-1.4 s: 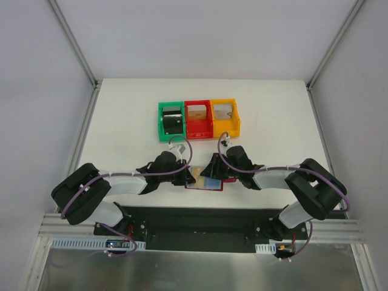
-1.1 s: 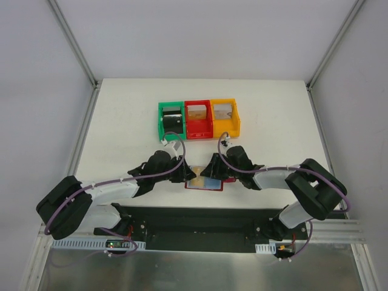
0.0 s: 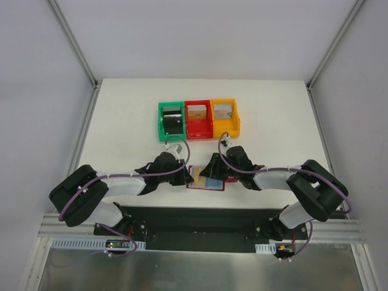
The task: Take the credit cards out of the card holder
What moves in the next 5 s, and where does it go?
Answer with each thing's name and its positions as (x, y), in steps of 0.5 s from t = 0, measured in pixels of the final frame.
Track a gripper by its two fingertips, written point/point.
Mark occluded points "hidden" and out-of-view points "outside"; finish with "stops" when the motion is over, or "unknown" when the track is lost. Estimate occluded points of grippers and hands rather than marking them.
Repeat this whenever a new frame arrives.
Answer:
gold credit card: (199, 176) (198, 176) (198, 176) (197, 177) (195, 178) stops
red card holder: (207, 178) (206, 177) (206, 176) (205, 177) (204, 179) (204, 180) (199, 183) stops
robot's left gripper: (191, 179)/(194, 179) (191, 179)/(192, 179) (192, 179)/(193, 179) (191, 179)/(192, 179) (188, 180)/(190, 180) (189, 180)/(190, 180) (188, 176)/(192, 176) (182, 174)/(186, 174) (184, 176)/(186, 176) (187, 177)/(187, 177) (188, 177)/(188, 177)
robot's right gripper: (200, 174)/(205, 175) (200, 174)/(205, 175) (200, 172)/(204, 174) (198, 171)/(202, 172) (197, 176)/(201, 177) (197, 175)/(200, 176) (195, 178)/(198, 180) stops

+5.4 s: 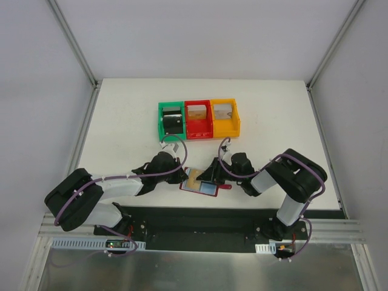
gold credit card: (194, 179) (195, 178) (196, 179) (196, 179) (196, 179) (197, 179) (198, 179) (202, 179) (206, 179) (212, 178) (214, 177)
robot's left gripper: (188, 177)/(188, 177) (189, 178)/(189, 178) (190, 177)/(190, 177) (190, 177)/(190, 177) (190, 177)/(190, 177) (190, 177)/(190, 177) (190, 177)/(190, 177) (189, 177)/(190, 177) (188, 178)/(188, 178) (182, 173)/(192, 173) (185, 158)/(194, 161)
robot's right gripper: (196, 178)/(199, 179) (197, 175)/(200, 177) (198, 176)/(200, 177) (200, 176)/(200, 177) (201, 177)/(201, 178) (201, 177)/(201, 177) (203, 177)/(203, 177) (204, 177)/(204, 177) (210, 178)/(210, 178) (216, 177)/(216, 177) (221, 167)/(221, 167)

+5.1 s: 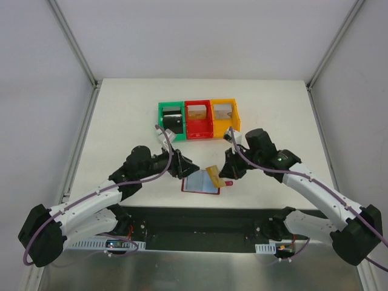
gold credit card: (215, 176) (215, 186) (214, 191) (214, 190) (213, 188) (213, 183) (212, 183) (212, 184) (211, 184) (211, 183) (209, 168)
robot's left gripper: (192, 161)/(199, 166) (201, 174)/(201, 183) (204, 178)/(204, 184) (204, 184)/(204, 185) (204, 184)/(204, 184) (204, 180)/(204, 180) (203, 179)/(203, 180) (202, 180)/(202, 180) (203, 180)/(203, 180) (200, 169)/(202, 183) (176, 154)/(186, 168)
robot's right gripper: (220, 175)/(220, 175) (220, 185)/(220, 185) (217, 188)/(217, 188) (216, 186)/(216, 186) (212, 182)/(214, 177) (210, 174)/(212, 171) (211, 174)/(211, 172) (213, 178)/(214, 177) (213, 179)/(213, 178) (213, 180)/(213, 180) (213, 148)/(213, 148)

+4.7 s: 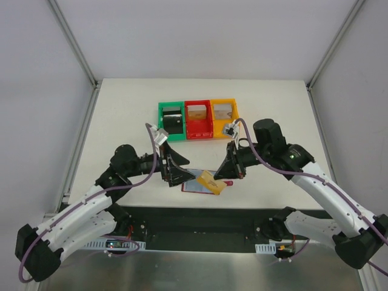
gold credit card: (212, 182) (207, 158) (202, 133) (198, 116) (197, 115) (197, 114) (197, 116) stops
robot's left gripper: (190, 161)/(195, 175) (173, 157)/(184, 169) (169, 157)/(181, 169) stops
robot's right gripper: (214, 177)/(214, 177) (210, 131)/(210, 131) (207, 125)/(207, 125) (201, 119)/(201, 119) (200, 115)/(200, 115) (198, 116)/(198, 116) (199, 121)/(199, 121) (198, 122)/(198, 122) (197, 119)/(197, 119) stops

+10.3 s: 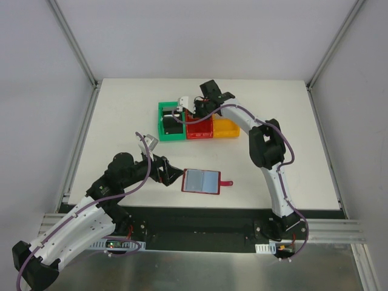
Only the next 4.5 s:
robot's right gripper: (198, 116)/(198, 116) (198, 111)/(198, 111) (198, 116)/(198, 116) (198, 116)/(198, 116) (198, 115)/(198, 113) (198, 113)/(198, 110) (197, 108)/(198, 105) (197, 105)/(198, 100) (196, 101)/(198, 95) (200, 106)/(202, 100)

